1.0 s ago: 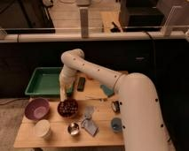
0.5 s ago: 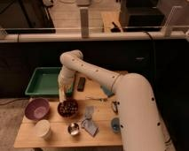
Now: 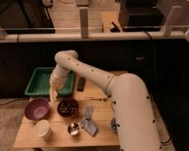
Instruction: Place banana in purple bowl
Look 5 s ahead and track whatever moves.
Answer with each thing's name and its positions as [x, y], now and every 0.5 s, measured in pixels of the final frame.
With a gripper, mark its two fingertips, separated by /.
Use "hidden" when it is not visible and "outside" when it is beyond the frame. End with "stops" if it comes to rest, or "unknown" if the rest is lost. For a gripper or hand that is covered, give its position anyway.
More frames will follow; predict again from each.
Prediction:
peeled banana: [53, 95] [44, 99] [38, 103] [37, 105] [37, 108] [38, 110] stops
robot's right gripper: [53, 91]/[50, 91] [43, 94]/[42, 94] [41, 98]/[33, 99] [44, 98]/[23, 103] [42, 99]/[23, 108] [42, 100]/[23, 110] stops

